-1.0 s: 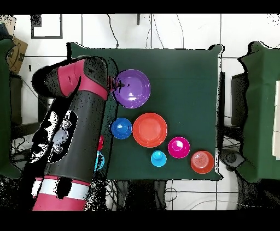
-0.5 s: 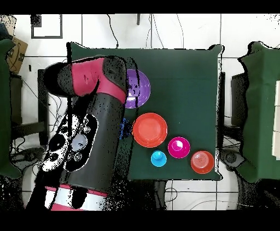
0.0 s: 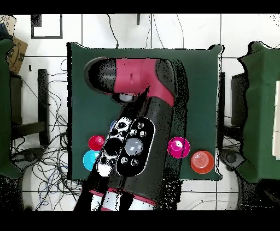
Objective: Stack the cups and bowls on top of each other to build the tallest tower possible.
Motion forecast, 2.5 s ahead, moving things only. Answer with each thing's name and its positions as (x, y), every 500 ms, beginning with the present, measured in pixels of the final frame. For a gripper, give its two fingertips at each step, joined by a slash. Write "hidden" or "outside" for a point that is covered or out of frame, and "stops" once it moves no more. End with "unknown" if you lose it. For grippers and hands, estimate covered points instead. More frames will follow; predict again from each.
gripper: (145, 88)/(155, 88) (159, 93)/(169, 93) (163, 96)/(174, 95) (160, 95)/(170, 94) (165, 101)/(173, 96) (169, 114)/(174, 106)

